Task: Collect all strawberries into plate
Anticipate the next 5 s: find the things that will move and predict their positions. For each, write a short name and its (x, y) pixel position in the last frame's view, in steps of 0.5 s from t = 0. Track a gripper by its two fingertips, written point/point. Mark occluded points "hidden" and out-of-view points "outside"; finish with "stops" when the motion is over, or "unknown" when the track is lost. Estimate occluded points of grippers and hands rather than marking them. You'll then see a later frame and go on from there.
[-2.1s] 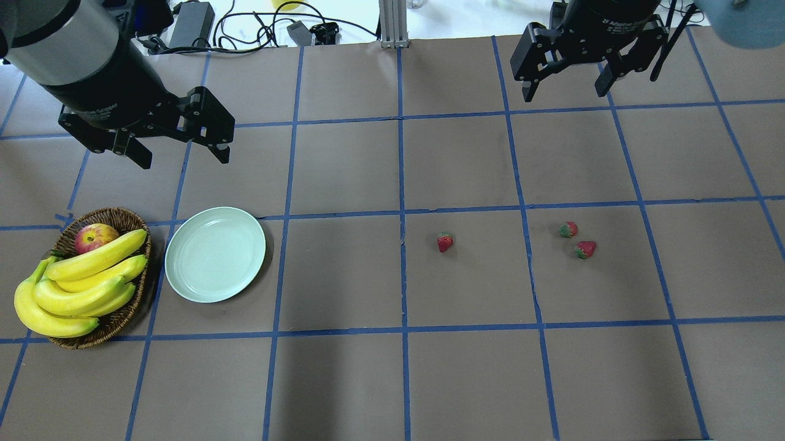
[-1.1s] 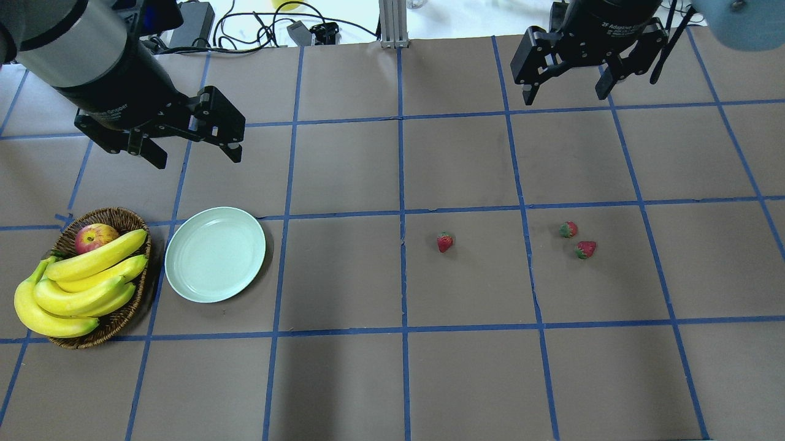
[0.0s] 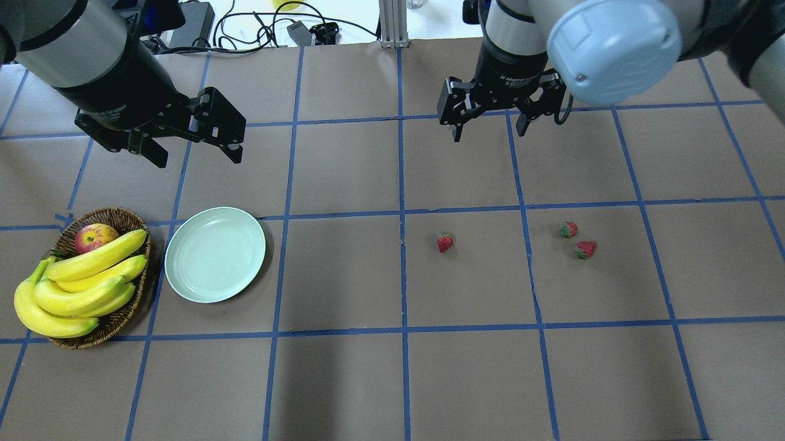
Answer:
red strawberry: (445, 243) (445, 243) (445, 242) (444, 242) (424, 237) (370, 246) (352, 250) stops
robot's left gripper: (169, 162)/(237, 156) (169, 160)/(236, 154) (170, 160)/(237, 154) (170, 160)/(237, 154) (169, 158)/(236, 152) (168, 154)/(236, 148) (168, 154)/(235, 148) (167, 151)/(234, 145) stops
robot's right gripper: (459, 136)/(518, 131) (438, 193)/(486, 191) (430, 235)/(471, 233) (436, 248)/(457, 247) (416, 241)/(431, 242) (358, 253)/(373, 255) (343, 247)/(368, 249) (401, 206)/(447, 207) (508, 191)/(554, 187) (543, 215)/(583, 210) (545, 232)/(579, 227)

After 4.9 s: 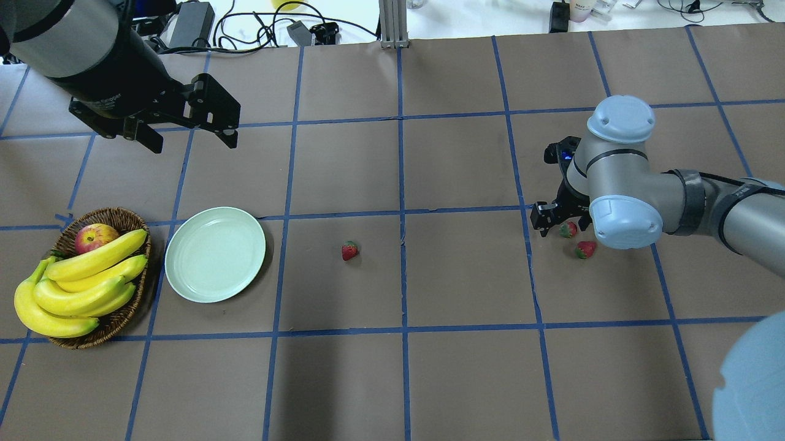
red strawberry: (569, 229) (568, 229) (539, 228) (459, 227) (399, 233) (370, 248) (351, 265) (337, 271) stops
robot's right gripper: (544, 231)/(580, 226) (553, 230)/(571, 228) (547, 221)/(562, 220) (465, 208)/(479, 210) (383, 232)/(397, 236) (363, 243)/(378, 248) (365, 227)/(407, 234) (465, 185)/(510, 193) (555, 209)/(600, 213) (564, 243)/(600, 245) (572, 252)/(589, 253)

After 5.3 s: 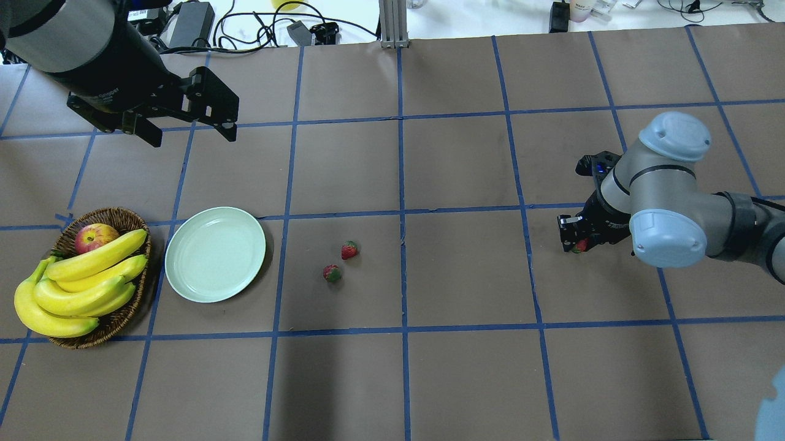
red strawberry: (579, 245) (499, 239) (418, 233) (376, 230) stops
robot's left gripper: (163, 141)/(231, 135) (162, 142)/(230, 135) (162, 142)/(230, 135) (161, 142)/(229, 135) (161, 142)/(230, 135) (161, 142)/(229, 135) (162, 142)/(230, 136) (165, 141)/(233, 135) (202, 160)/(263, 152) (243, 189)/(294, 183) (268, 211)/(317, 207)
robot's right gripper: (566, 246)/(582, 247) (480, 229)/(496, 230) (385, 230)/(401, 234) (364, 235)/(381, 239) (353, 222)/(395, 232) (380, 185)/(428, 189) (433, 154)/(488, 158) (435, 137)/(493, 141) (468, 119)/(532, 117) (500, 91)/(568, 90) (509, 83)/(578, 84)

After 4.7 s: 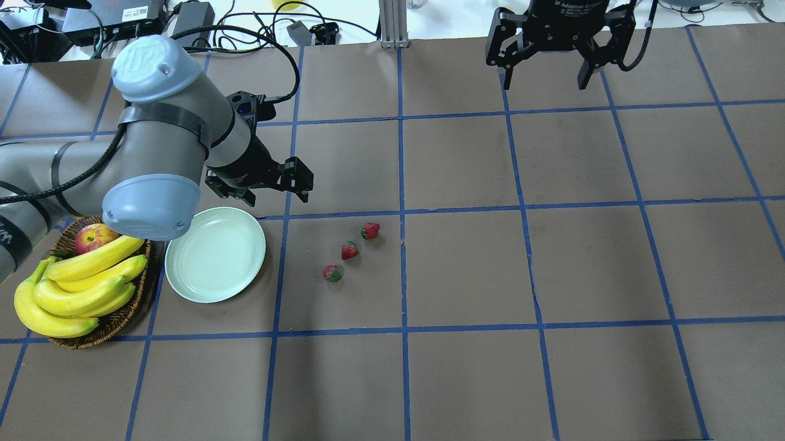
red strawberry: (332, 273) (332, 273) (332, 273) (332, 273) (332, 273) (330, 264) (296, 240) (223, 228) (215, 238) (222, 222) hidden
robot's left gripper: (256, 202)/(304, 196) (282, 226)/(331, 222) (302, 264)/(346, 260) (307, 270)/(349, 267) (319, 272)/(347, 270) (331, 270)/(346, 269) (296, 239)/(312, 238) (222, 229)/(237, 228) (204, 238)/(224, 236) (222, 221)/(264, 221) (303, 216)/(346, 225)
robot's right gripper: (508, 85)/(577, 85) (509, 84)/(578, 86) (520, 88)/(587, 83) (543, 82)/(610, 78) (551, 98)/(620, 96) (551, 93)/(620, 91) (550, 84)/(620, 82) stops

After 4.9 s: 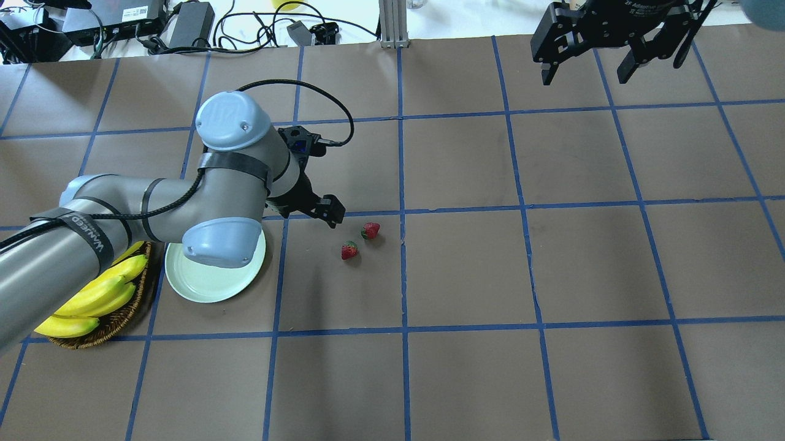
red strawberry: (350, 251) (350, 251) (350, 251) hidden hidden hidden (276, 219) (201, 220) (197, 229) (195, 235) (195, 235)
robot's left gripper: (290, 214)/(333, 222) (328, 221)/(368, 233) (337, 247)/(375, 261) (342, 244)/(374, 256) (348, 262)/(362, 267) (337, 250)/(350, 254) (277, 218)/(291, 220) (202, 226)/(216, 226) (186, 236)/(217, 235) (216, 192)/(263, 186) (308, 201)/(353, 189)

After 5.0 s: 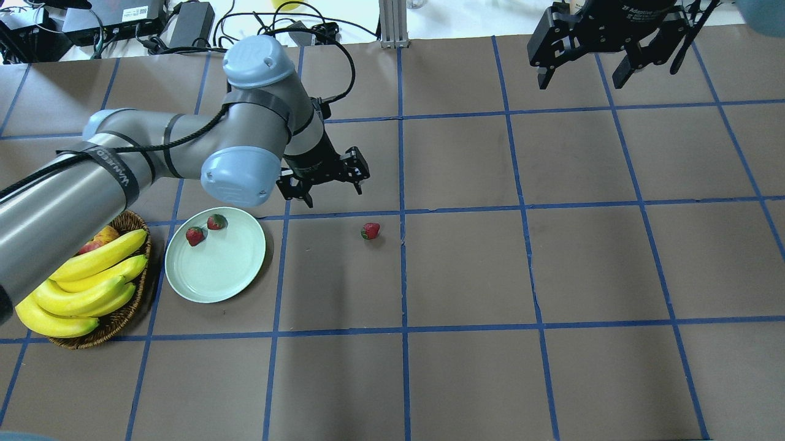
red strawberry: (370, 230) (370, 230) (369, 231) (368, 231) (362, 233) (353, 225) (299, 205) (229, 202) (210, 226) (210, 267) (217, 271)
robot's left gripper: (310, 202)/(355, 189) (353, 222)/(394, 207) (348, 238)/(384, 226) (346, 240)/(381, 230) (352, 240)/(375, 234) (352, 233)/(370, 229) (297, 210)/(315, 208) (223, 204)/(242, 201) (207, 231)/(225, 230) (195, 228)/(223, 227) (182, 196)/(229, 193)

